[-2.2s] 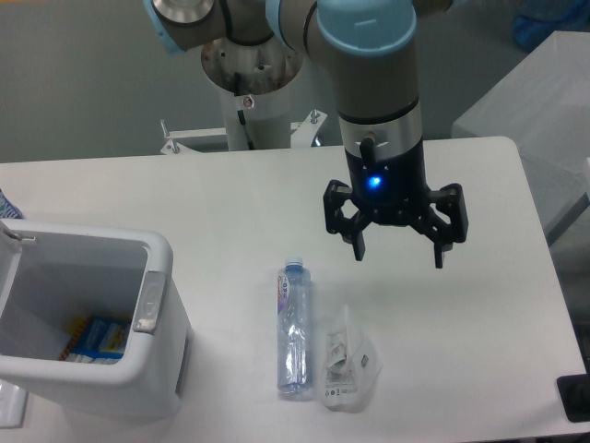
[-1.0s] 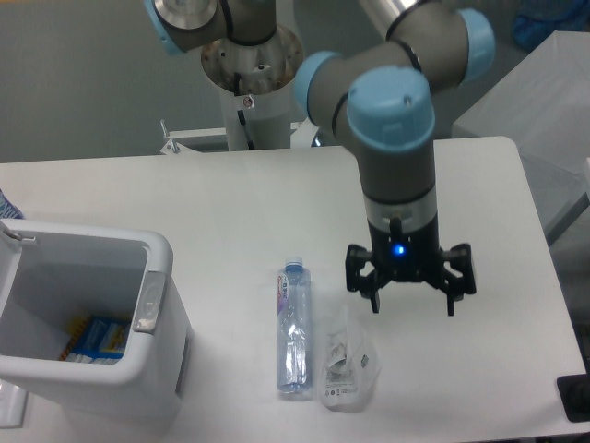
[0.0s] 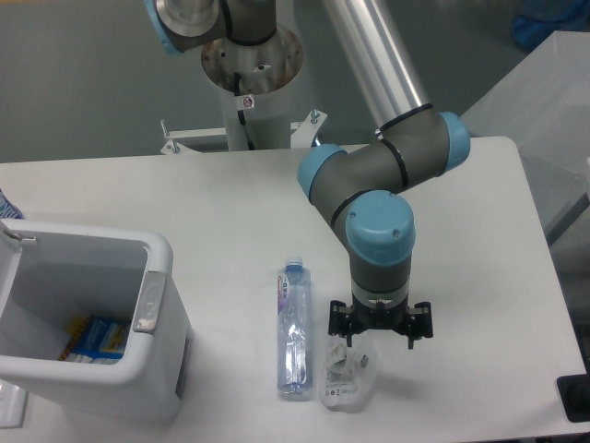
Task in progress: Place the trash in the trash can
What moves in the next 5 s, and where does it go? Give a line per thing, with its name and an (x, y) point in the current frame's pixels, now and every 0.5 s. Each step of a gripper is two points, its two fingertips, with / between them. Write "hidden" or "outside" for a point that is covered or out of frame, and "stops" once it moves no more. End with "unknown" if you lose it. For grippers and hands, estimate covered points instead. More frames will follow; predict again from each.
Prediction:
clear plastic wrapper: (349, 369) (349, 369) (354, 378) (356, 385) (348, 400) (291, 399) (147, 361) (42, 333) (30, 329) (65, 330) (99, 331)
gripper: (410, 344)/(354, 342) (391, 350)/(338, 346) (370, 352)/(349, 350) (360, 352)/(360, 352) (370, 377)/(370, 377) (326, 367)/(326, 367) (177, 308)/(177, 308) (40, 298)/(40, 298) (37, 297)/(37, 297) (69, 303)/(25, 274) (147, 282)/(62, 257)

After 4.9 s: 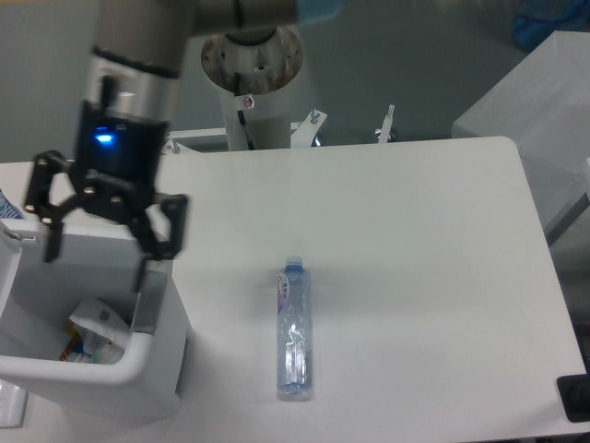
gripper: (126, 284)/(46, 256) (291, 318)/(216, 315) (334, 344)/(276, 353) (336, 370)/(284, 379) (320, 374)/(268, 377) (315, 375)/(264, 375) (314, 381)/(266, 380) (314, 379)/(271, 379) (314, 378)/(278, 378) stops

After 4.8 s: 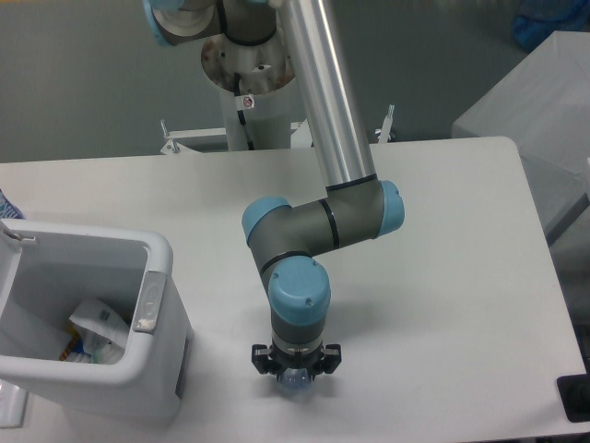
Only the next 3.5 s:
clear plastic water bottle: (294, 328) (309, 337) (329, 364) (249, 309) (156, 306) (64, 303) (112, 307) (126, 305)
gripper: (312, 378)/(281, 378) (336, 381)/(301, 382) (378, 421)/(327, 427) (274, 372)/(207, 368) (70, 363)/(4, 348) (34, 366)/outside (59, 358)/outside (204, 358)/(119, 343)

